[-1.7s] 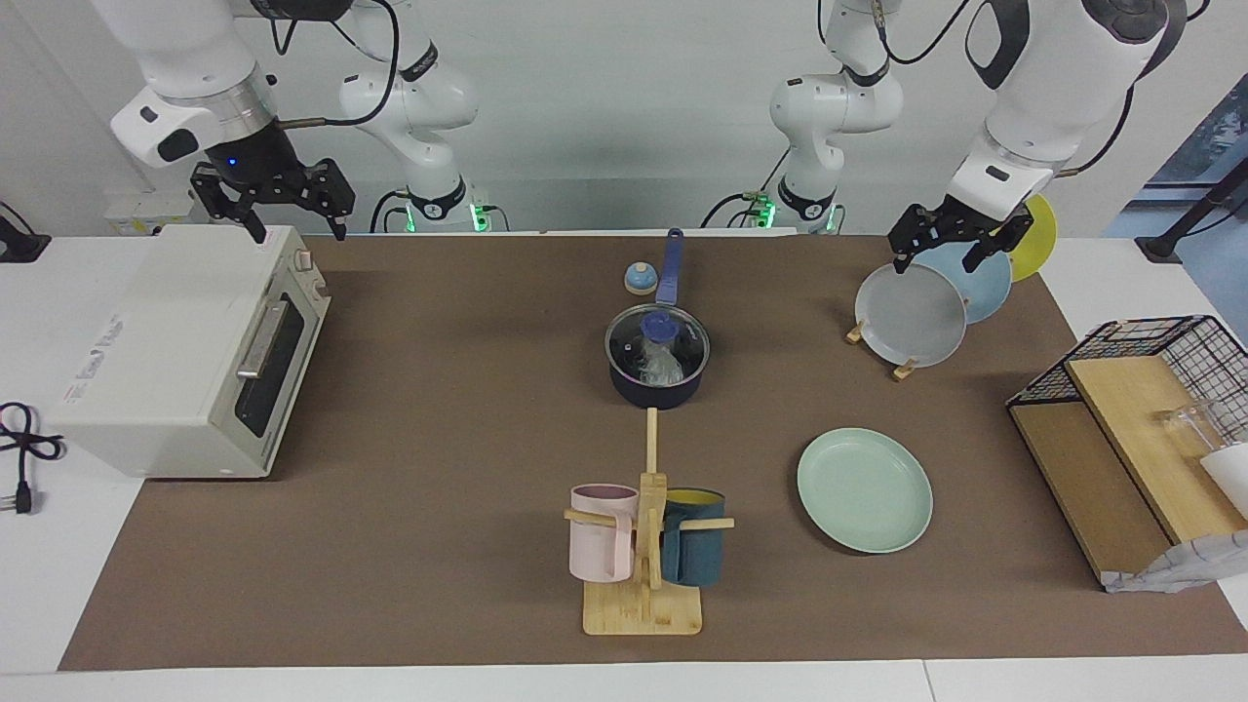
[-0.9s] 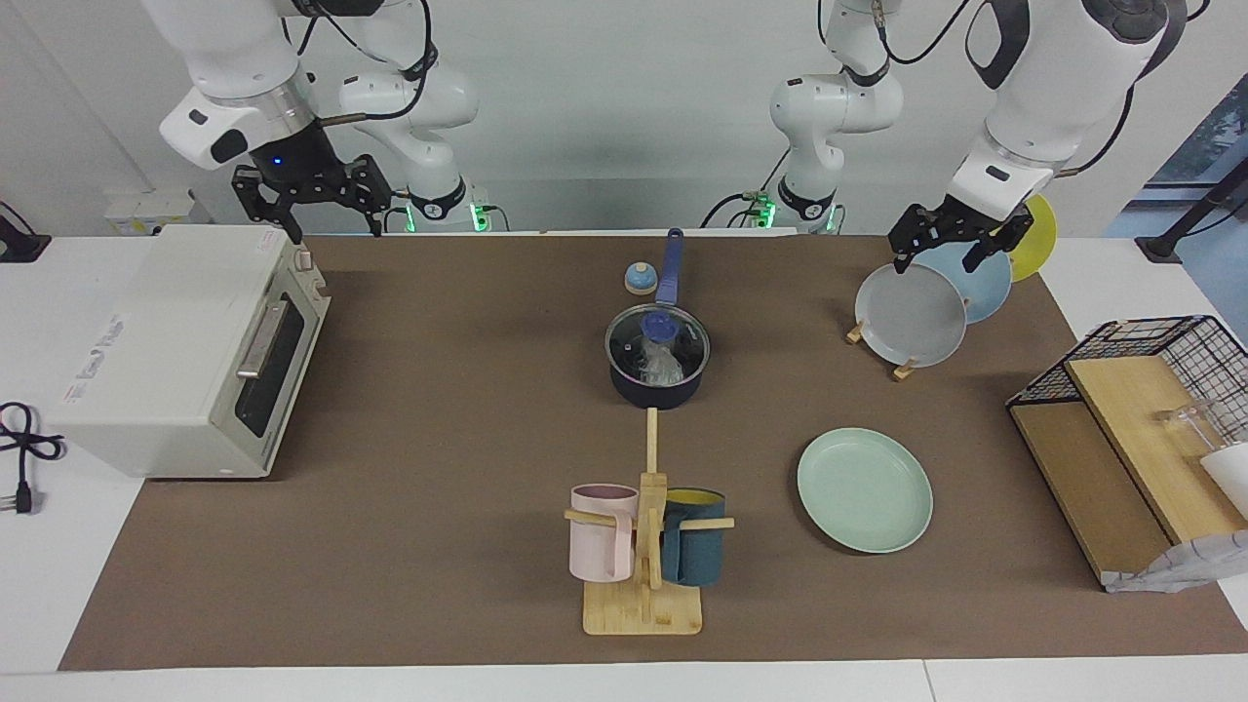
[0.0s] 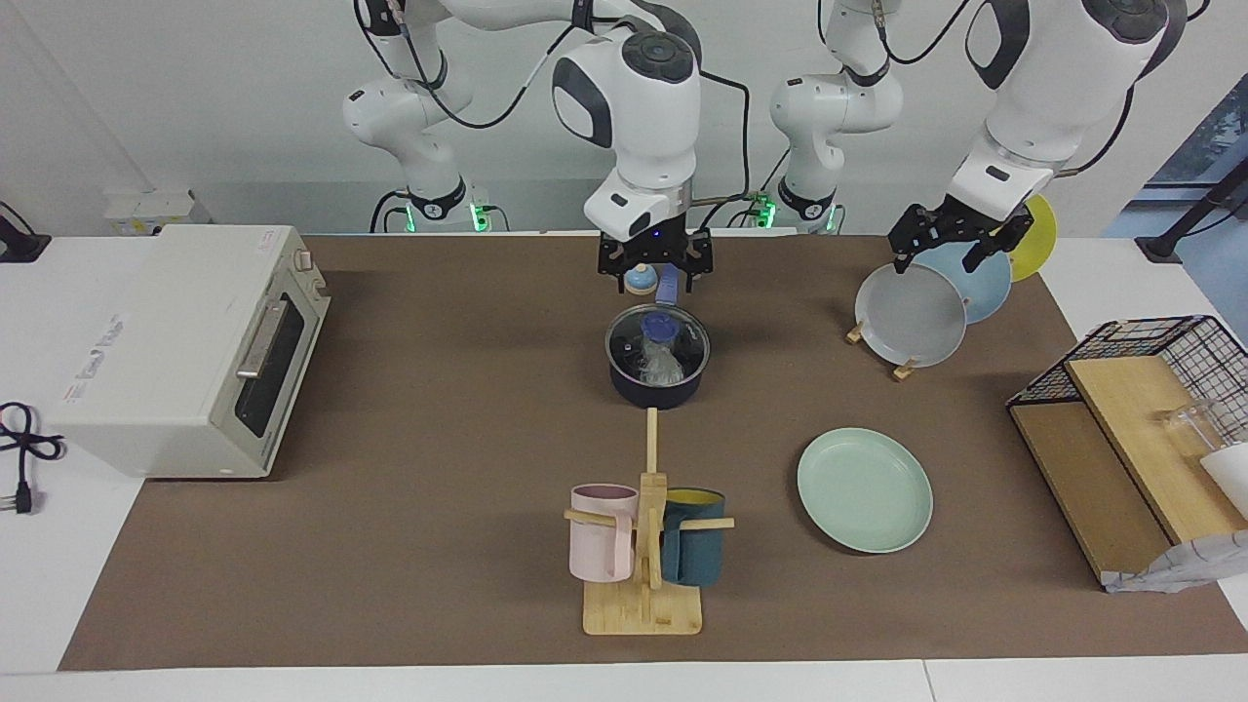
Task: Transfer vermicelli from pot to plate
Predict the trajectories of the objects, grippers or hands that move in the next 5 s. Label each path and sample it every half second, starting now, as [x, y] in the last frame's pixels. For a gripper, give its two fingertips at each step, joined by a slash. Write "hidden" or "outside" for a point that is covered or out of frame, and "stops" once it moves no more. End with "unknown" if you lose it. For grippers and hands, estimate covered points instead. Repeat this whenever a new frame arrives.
glass lid with blue knob: [657, 345] [657, 345] [657, 345] [659, 345] [661, 344] [621, 358] [517, 390] [430, 418] [418, 423] stops
robot's left gripper: [903, 268]/[968, 266] [903, 268]/[968, 266] [903, 268]/[968, 266] [903, 268]/[968, 266] [903, 268]/[968, 266] [903, 268]/[968, 266] [903, 268]/[968, 266] [903, 268]/[968, 266] [896, 268]/[961, 267] [763, 270]/[826, 271] [648, 303]/[701, 307]
robot's right gripper: [623, 289]/[685, 288] [639, 317]/[697, 316] [641, 330]/[694, 328] [644, 333]/[684, 332] [645, 334]/[682, 333] [625, 331]/[665, 328] [473, 378]/[515, 370] [411, 412]/[451, 402] [395, 416]/[434, 406] [391, 414]/[432, 405] [374, 409]/[432, 395]

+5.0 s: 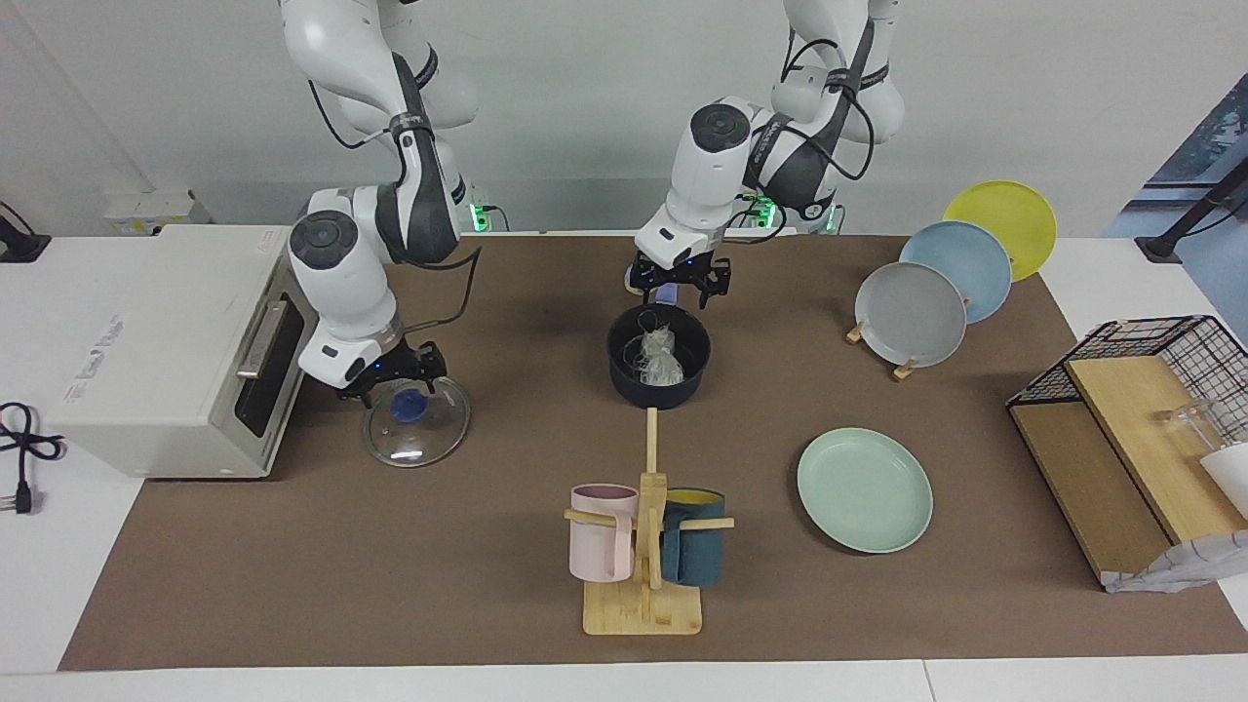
white vermicelli bundle: [659, 359] [659, 359] [659, 359] [657, 361] [672, 349] [778, 365] [859, 431] [854, 488] stops
robot's left gripper: [646, 304]/[698, 308] [632, 332]/[682, 332] [626, 345]/[673, 344] [640, 353]/[657, 352] [651, 331]/[659, 331] [770, 311]/[779, 311] [869, 401]/[877, 401] [850, 453]/[858, 454] [853, 458]/[871, 462] [896, 374]/[958, 380] [908, 265]/[972, 265]
robot's right gripper: [372, 405]/[431, 392] [315, 303]/[384, 291] [297, 266]/[367, 257] [287, 270]/[357, 264] [281, 270]/[351, 264] [270, 269]/[340, 264] [263, 268]/[333, 264] [265, 267]/[335, 262] [257, 256]/[330, 252] stops

